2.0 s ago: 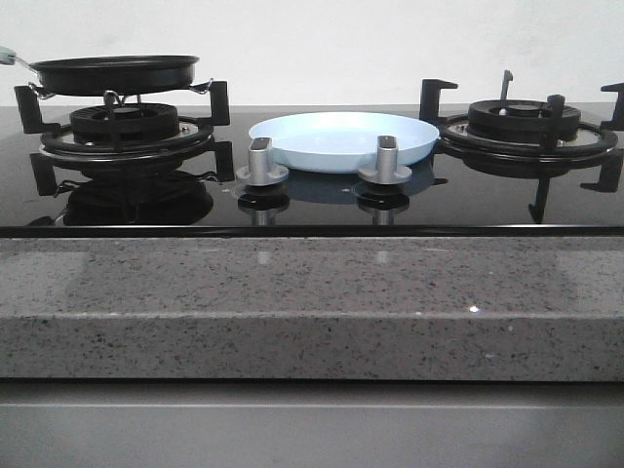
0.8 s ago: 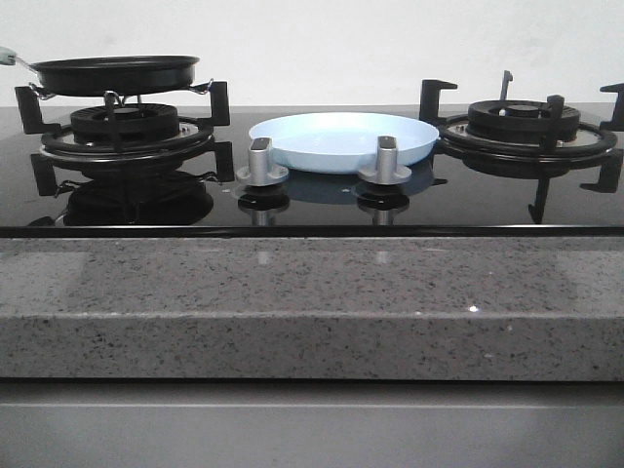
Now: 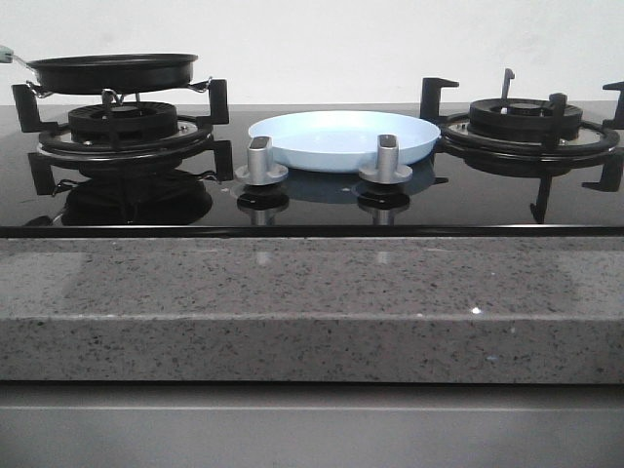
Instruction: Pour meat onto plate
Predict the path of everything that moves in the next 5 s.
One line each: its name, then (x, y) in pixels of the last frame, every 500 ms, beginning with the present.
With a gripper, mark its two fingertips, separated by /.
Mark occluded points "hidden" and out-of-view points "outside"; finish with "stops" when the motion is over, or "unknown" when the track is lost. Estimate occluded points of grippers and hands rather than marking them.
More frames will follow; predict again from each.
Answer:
light blue plate: (343, 141) (343, 141) (343, 141) (343, 141) (343, 141) (343, 141) (343, 141) (343, 141) (341, 141) (336, 88) (328, 49)
robot's right gripper: outside outside outside outside outside (416, 60)/(473, 68) (402, 117)/(437, 120) (403, 126)/(433, 129) (414, 130)/(419, 131) (412, 58)/(415, 58) outside

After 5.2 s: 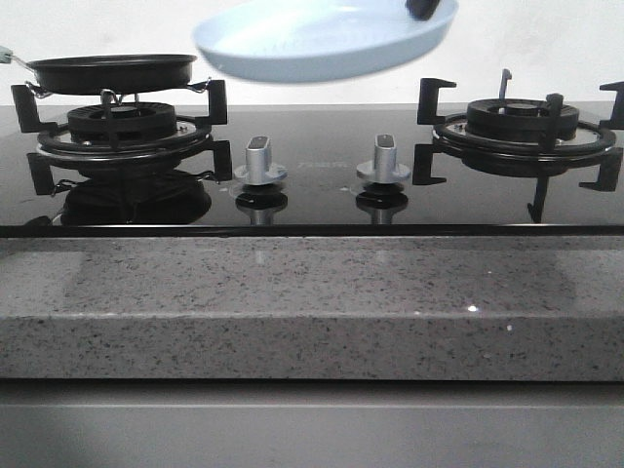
light blue plate: (325, 35) (322, 132) stops
black frying pan: (113, 74) (113, 74) (113, 74) (113, 74) (113, 74) (113, 74) (120, 46) (128, 13) (172, 4) (236, 10) (295, 4)
brown meat pieces: hidden hidden hidden hidden hidden hidden hidden hidden hidden (250, 19) (310, 50)
robot's right gripper: (424, 6)/(426, 7) (425, 91)/(428, 92) stops

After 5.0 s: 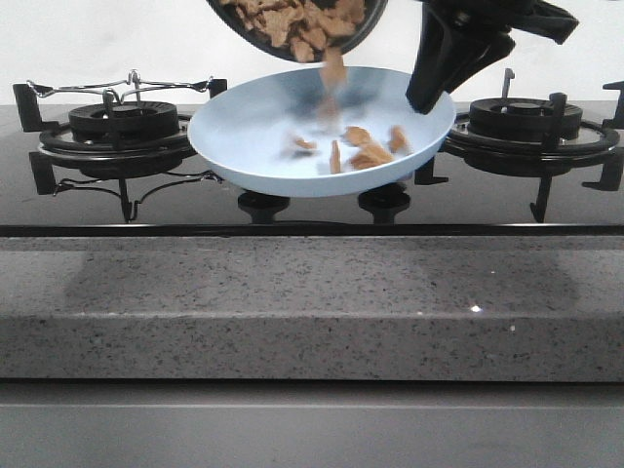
black frying pan: (295, 4) (273, 4) (277, 6) hidden (119, 26) (106, 68) (108, 74) stops
brown meat pieces: (310, 49) (297, 139) (295, 146) stops
robot's left gripper: outside outside outside outside outside outside outside outside/(7, 27) outside outside outside

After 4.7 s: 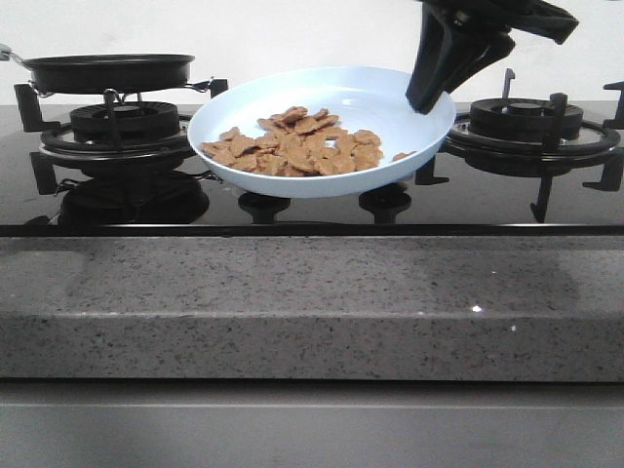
light blue plate: (322, 132) (322, 132) (321, 110) (335, 114) (335, 137) (333, 141) stops
brown meat pieces: (295, 146) (295, 146) (294, 120) (311, 117) (317, 140) stops
robot's right gripper: (424, 90)/(427, 91) (424, 90)/(427, 91) (421, 56)/(423, 58) (417, 96)/(420, 98) (413, 121)/(418, 123) (422, 74)/(431, 78) (445, 13)/(445, 13) outside outside outside outside

